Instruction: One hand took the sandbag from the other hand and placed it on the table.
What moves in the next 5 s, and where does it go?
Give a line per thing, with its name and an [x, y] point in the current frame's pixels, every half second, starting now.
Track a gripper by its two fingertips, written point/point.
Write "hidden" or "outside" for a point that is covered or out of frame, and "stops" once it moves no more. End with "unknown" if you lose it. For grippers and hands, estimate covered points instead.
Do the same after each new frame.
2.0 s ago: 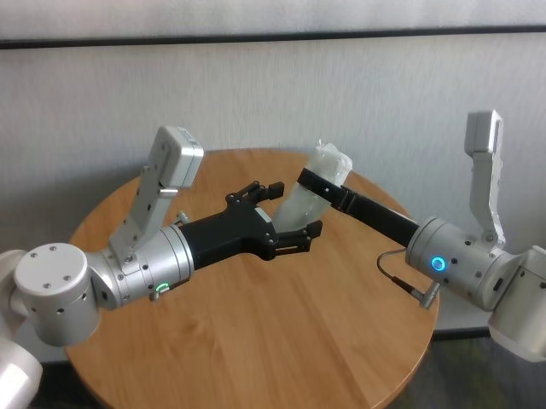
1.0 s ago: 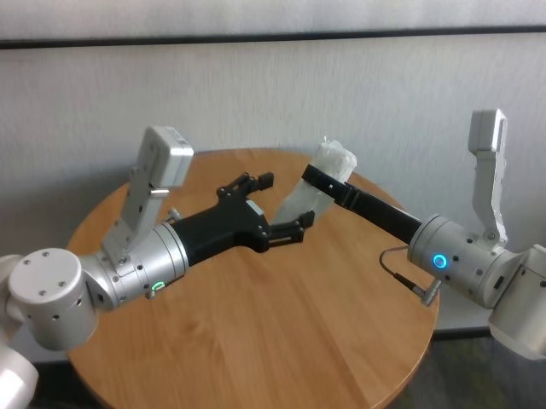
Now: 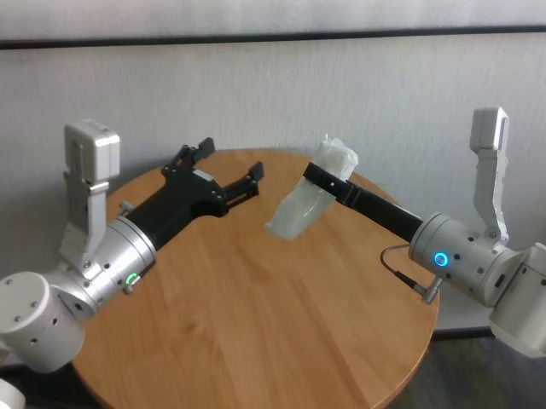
white plastic-wrapped sandbag: [312, 188] [311, 187] [311, 186] [311, 185] [308, 193] [306, 201] [313, 206] [320, 211] [330, 217] [356, 230] [371, 240]
robot's left gripper: [211, 126]/[259, 149] [194, 122]/[244, 143] [186, 133]/[235, 153] [185, 147]/[234, 166] stops
robot's right gripper: [311, 160]/[328, 168] [310, 160]/[327, 168] [311, 159]/[327, 167] [309, 158]/[326, 166] [304, 164]/[321, 171] [302, 175]/[319, 182] [302, 182]/[320, 189] [306, 188]/[326, 193] [323, 195]/[345, 198] [345, 208]/[368, 210] [359, 218]/[383, 220]

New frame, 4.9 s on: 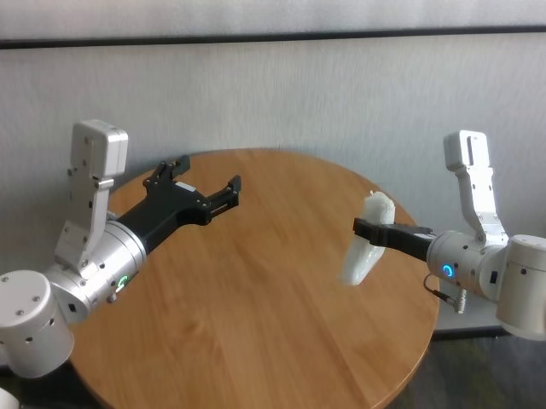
white plastic-wrapped sandbag: [369, 239] [380, 246] [388, 250] [394, 255] [392, 258] [380, 259] [374, 259] stops
robot's right gripper: [357, 216]/[381, 218] [367, 225]/[392, 226] [376, 231]/[401, 231] [380, 236]/[405, 236] [376, 239]/[402, 238] [373, 239]/[406, 238] [369, 239]/[411, 237] [368, 239]/[412, 237] [363, 229]/[407, 226] [351, 209]/[397, 200] [332, 186]/[378, 174]

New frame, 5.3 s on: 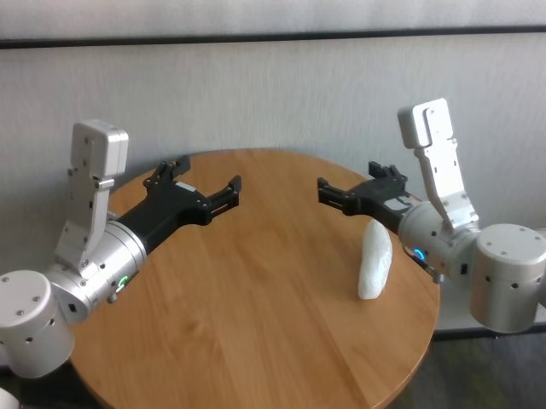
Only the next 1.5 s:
robot's right gripper: [316, 175]/[363, 161] [291, 163]/[339, 146] [277, 165]/[325, 146] [275, 170]/[323, 150]

